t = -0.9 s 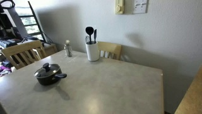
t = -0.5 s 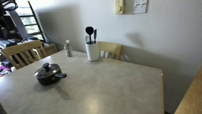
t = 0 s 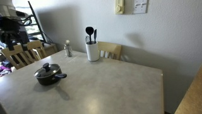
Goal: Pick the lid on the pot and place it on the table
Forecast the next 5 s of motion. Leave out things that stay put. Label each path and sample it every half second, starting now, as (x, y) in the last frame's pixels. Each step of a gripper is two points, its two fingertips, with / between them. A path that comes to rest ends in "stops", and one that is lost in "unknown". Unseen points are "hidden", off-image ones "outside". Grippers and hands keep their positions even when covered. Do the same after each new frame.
glass pot lid with black knob: (47, 70) (47, 70) (47, 70) (47, 70) (47, 70) (47, 70) (47, 70) (47, 70) (46, 70) (47, 66) (49, 60)
gripper: (26, 50)/(13, 50) (28, 51)/(15, 51) (30, 51)/(17, 51) (42, 51)/(30, 53) (48, 60)/(37, 61) (48, 61)/(37, 63) (52, 65)/(40, 66) (54, 65)/(45, 67) (50, 66)/(45, 67) (48, 62)/(43, 63) (51, 55)/(46, 57)

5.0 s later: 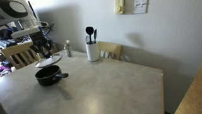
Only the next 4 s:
glass pot lid with black knob: (49, 60) (59, 62) (72, 72) (76, 85) (77, 94) (77, 102) (77, 105) (76, 106) (75, 107)
gripper: (51, 55)/(46, 57) (61, 55)/(55, 57) (75, 63)/(69, 66) (81, 77)/(74, 80) (81, 89)/(75, 90) (82, 97)/(76, 98) (80, 102)/(73, 103) (81, 101)/(71, 103) (84, 92)/(68, 95)

